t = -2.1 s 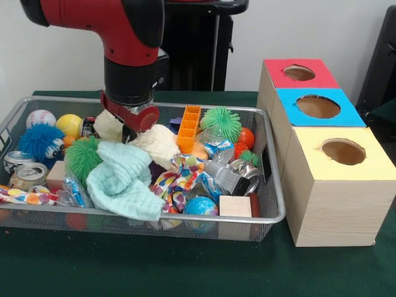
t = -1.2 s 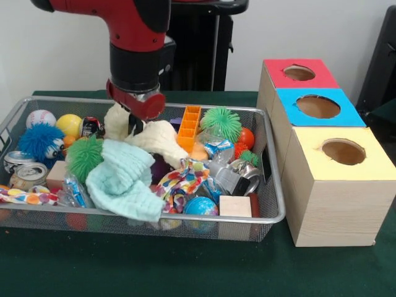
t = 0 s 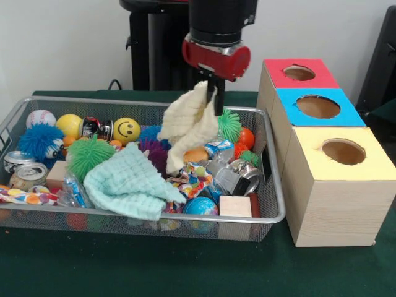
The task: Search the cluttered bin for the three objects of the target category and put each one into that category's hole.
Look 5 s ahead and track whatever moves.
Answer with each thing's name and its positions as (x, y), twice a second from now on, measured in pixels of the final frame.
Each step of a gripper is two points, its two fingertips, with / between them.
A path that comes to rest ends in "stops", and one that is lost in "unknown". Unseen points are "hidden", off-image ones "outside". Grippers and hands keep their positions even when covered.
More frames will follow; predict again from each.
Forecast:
cream cloth: (189, 126) (222, 138) (223, 144) (216, 146) (213, 147) (213, 148) (215, 148) (215, 148) (213, 148) (207, 148) (197, 147)
crumpled polka-dot wrapper: (187, 186) (187, 185) (187, 185) (185, 186) (183, 186) (183, 186) (183, 186) (183, 186) (183, 186) (182, 186) (180, 187)
purple spiky toy: (153, 158) (153, 158) (153, 158) (153, 158) (153, 158) (153, 158) (153, 158) (153, 158) (152, 159) (146, 160) (136, 160)
gripper: (215, 112)/(215, 112) (245, 128)/(245, 128) (240, 149)/(240, 149) (225, 155)/(225, 155) (228, 161)/(211, 152) (225, 155)/(208, 146) (223, 126)/(205, 118) (211, 134)/(192, 125) (182, 163)/(165, 153) (173, 182)/(156, 173) (151, 182)/(135, 172)

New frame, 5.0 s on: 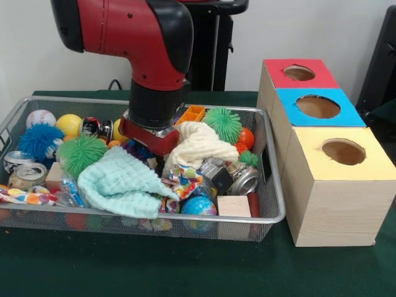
cream cloth: (196, 147) (187, 147) (184, 147) (175, 145) (161, 143) (161, 146) (160, 148) (168, 147) (186, 144) (214, 139) (225, 136)
mint green cloth: (123, 184) (118, 186) (116, 187) (112, 185) (107, 181) (110, 185) (113, 187) (122, 190) (143, 181) (171, 171) (184, 163)
green spiky toy with eyes: (83, 157) (77, 158) (72, 158) (68, 158) (66, 157) (69, 158) (74, 158) (90, 162) (133, 142) (185, 128) (210, 124)
crumpled polka-dot wrapper: (179, 187) (175, 186) (172, 185) (164, 182) (153, 177) (154, 178) (157, 179) (165, 178) (183, 180) (203, 184) (199, 189)
purple spiky toy: (135, 160) (124, 162) (119, 161) (116, 161) hidden (121, 157) (121, 157) hidden hidden (134, 158) (127, 158)
gripper: (150, 181)/(134, 172) (129, 183)/(112, 173) (123, 180)/(105, 170) (98, 161)/(81, 150) (66, 155)/(49, 142) (71, 178)/(59, 168) (80, 176)/(77, 174) (103, 175)/(103, 175) (146, 154)/(146, 154) (207, 136)/(207, 136) (231, 136)/(231, 136)

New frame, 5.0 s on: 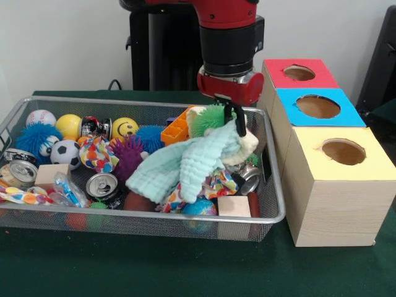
cream cloth: (225, 136) (223, 138) (216, 140) (213, 139) (213, 137) (213, 137) (217, 139) (221, 142) stops
mint green cloth: (184, 163) (182, 166) (169, 171) (159, 171) (155, 173) (154, 175) (149, 177) (148, 178) (147, 178) (146, 178) (142, 177)
green spiky toy with eyes: (210, 124) (207, 128) (194, 132) (184, 132) (175, 133) (173, 135) (176, 144) (171, 148) (168, 150) stops
crumpled polka-dot wrapper: (98, 154) (98, 154) (97, 155) (97, 155) (97, 155) (97, 155) (97, 155) (95, 155) (84, 158) (76, 162) (59, 160)
crumpled polka-dot wrapper: (199, 189) (198, 189) (195, 187) stops
purple spiky toy: (127, 158) (127, 158) (124, 157) (124, 157) (124, 157) (124, 157) (124, 157) (122, 156) (113, 161) (107, 166) (97, 169)
small soccer ball: (66, 155) (66, 155) (66, 155) (66, 155) (66, 155) (66, 155) (66, 155) (65, 155) (54, 158) (46, 161) (31, 149)
gripper: (231, 136)/(231, 136) (227, 145)/(227, 145) (224, 159)/(207, 152) (203, 152)/(184, 143) (175, 112)/(159, 102) (165, 115)/(149, 105) (155, 146)/(139, 135) (138, 156)/(124, 145) (120, 173)/(104, 162) (107, 181)/(90, 169) (86, 182)/(68, 169)

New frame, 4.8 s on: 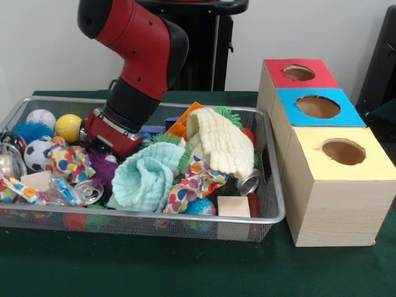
mint green cloth: (144, 178) (138, 175) (134, 175) (133, 175) (136, 175) (140, 176) (143, 178) (142, 177) (136, 178) stops
crumpled polka-dot wrapper: (70, 163) (43, 157) (52, 162) (51, 162) (58, 162) (61, 161) (60, 161) (60, 161) (56, 160) stops
purple spiky toy: (102, 168) (89, 171) (90, 167) (89, 167) (98, 164) (114, 159) (135, 151) (139, 141) (113, 158) stops
blue spiky toy with eyes: (34, 139) (37, 138) (41, 136) (42, 136) (49, 139) (53, 140) stops
small soccer ball: (40, 155) (17, 141) (31, 145) (21, 143) (16, 144) stops
gripper: (95, 182)/(78, 170) (63, 173)/(47, 158) (52, 171)/(39, 157) (42, 165)/(38, 151) (84, 171)/(80, 158) (116, 166)/(110, 154) (143, 156)/(135, 145) (154, 135)/(140, 124) (173, 121)/(157, 110) (124, 111)/(108, 98) (71, 126)/(56, 112)

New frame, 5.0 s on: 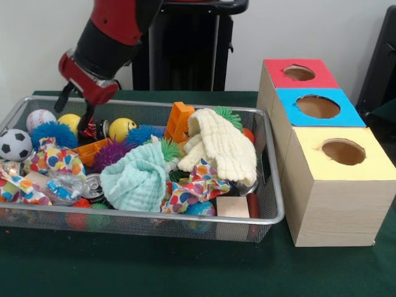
mint green cloth: (136, 178) (136, 178) (136, 178) (136, 178) (136, 178) (136, 178) (140, 179) (145, 180) (139, 179) stops
crumpled polka-dot wrapper: (56, 160) (53, 162) (45, 166) (47, 167) (49, 168) (58, 165) (91, 162) (105, 165) (88, 137) (85, 136) (85, 137)
purple spiky toy: (113, 158) (113, 158) (113, 158) (113, 158) (113, 158) (113, 158) (121, 160) (128, 161) (119, 161) stops
gripper: (74, 123)/(59, 109) (47, 150)/(31, 136) (39, 165)/(23, 152) (36, 170)/(21, 158) (27, 169)/(27, 169) (49, 163)/(49, 163) (99, 151)/(99, 151) (117, 153)/(117, 153) (141, 151)/(138, 147) (169, 147)/(156, 136) (154, 131)/(142, 119)

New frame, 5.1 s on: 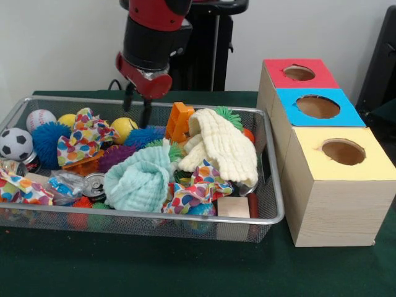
crumpled polka-dot wrapper: (85, 137) (85, 137) (85, 137) (86, 139) (87, 142) (87, 143) (86, 143) (88, 138) (101, 131) (114, 129) (123, 131)
blue spiky toy with eyes: (53, 144) (53, 144) (51, 145) (50, 150) (49, 153) (50, 153) (51, 153) (56, 145) (66, 146) (70, 147) (70, 147)
small soccer ball: (16, 144) (16, 144) (16, 144) (16, 144) (14, 145) (13, 146) (14, 147) (17, 143) (27, 138) stops
gripper: (136, 123)/(123, 111) (60, 115)/(45, 101) (34, 160)/(17, 148) (37, 177)/(21, 167) (36, 186)/(20, 176) (33, 189)/(18, 180) (26, 188)/(26, 188) (47, 160)/(47, 160) (73, 139)/(73, 139) (101, 136)/(101, 136) (102, 148)/(92, 144)

